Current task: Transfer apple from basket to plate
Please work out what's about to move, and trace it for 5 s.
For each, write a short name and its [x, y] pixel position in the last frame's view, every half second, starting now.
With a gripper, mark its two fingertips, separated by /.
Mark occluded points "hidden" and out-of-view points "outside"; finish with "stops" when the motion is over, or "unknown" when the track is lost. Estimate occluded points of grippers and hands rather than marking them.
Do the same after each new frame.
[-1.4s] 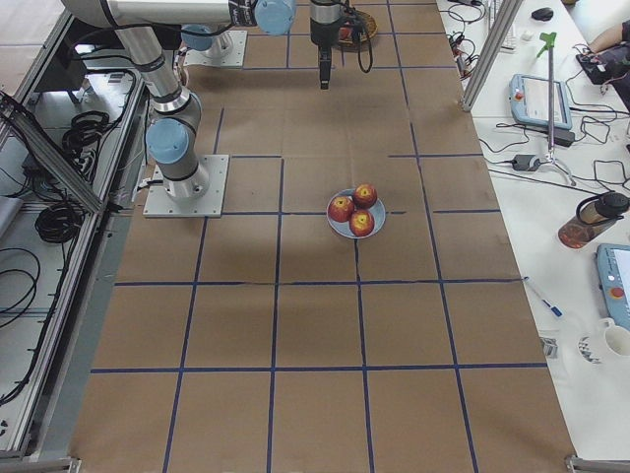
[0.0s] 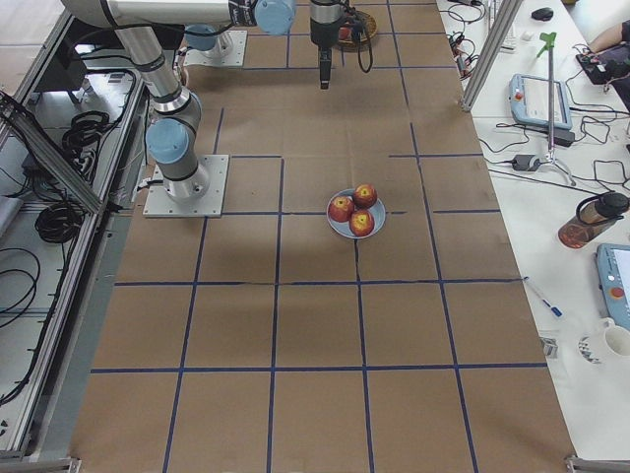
red-yellow apple: [345, 32] [345, 32] [345, 32] [345, 32] [345, 32] [345, 32] [346, 32] [348, 33] [349, 47] [351, 72] [352, 89]
robot's left gripper: outside outside outside/[333, 4] [349, 9]/[344, 19] [348, 22]/[343, 32] [344, 28]/[339, 38] [347, 29]/[344, 36] [351, 26]/[350, 33] [352, 41]/[352, 48] [354, 71]/[354, 79] [357, 93]/[357, 102]

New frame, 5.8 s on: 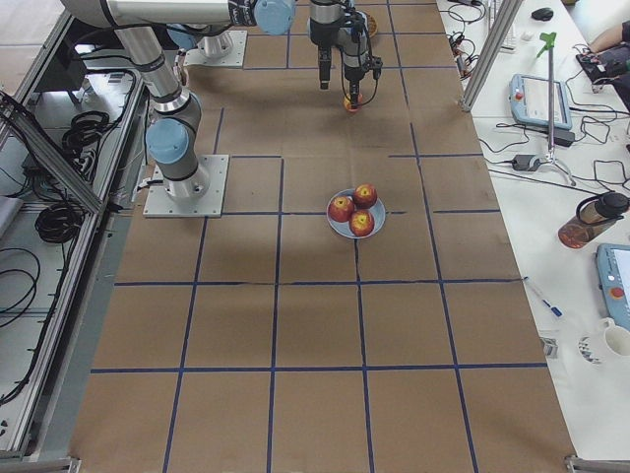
robot's left gripper: [355, 97]/[354, 108] [356, 90]/[356, 106] [352, 60]/[351, 76] [337, 10]/[333, 25] outside stops
robot's right gripper: [325, 69]/[324, 88] [325, 69]/[324, 88] [325, 69]/[324, 89] [326, 68]/[325, 87] [335, 62]/[334, 81] [343, 43]/[342, 60] [349, 47]/[348, 63] [354, 64]/[354, 80] [356, 86]/[355, 101] [353, 95]/[352, 110] [354, 100]/[353, 111]

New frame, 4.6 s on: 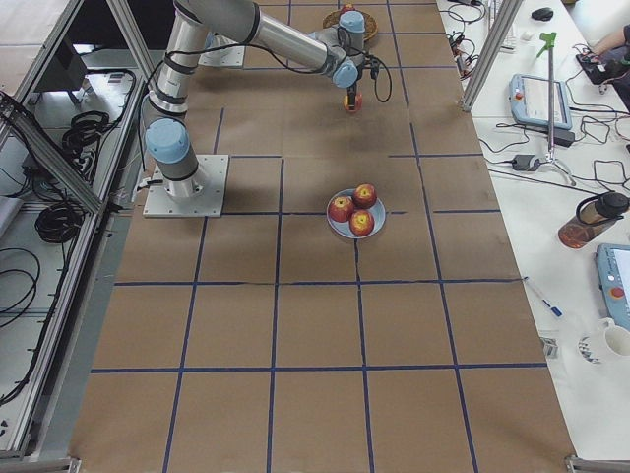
red-yellow apple: [352, 102] [354, 102] [359, 93] [362, 104] [361, 135] [361, 165] [360, 186] [359, 195] stops
robot's right gripper: [353, 95]/[352, 110] [354, 100]/[353, 110] [361, 92]/[360, 101] [366, 93]/[365, 103] [366, 126]/[367, 137] [357, 166]/[359, 178] [359, 185]/[361, 198] [356, 191]/[359, 205] [355, 197]/[357, 211] [357, 189]/[360, 211] [359, 159]/[364, 183]

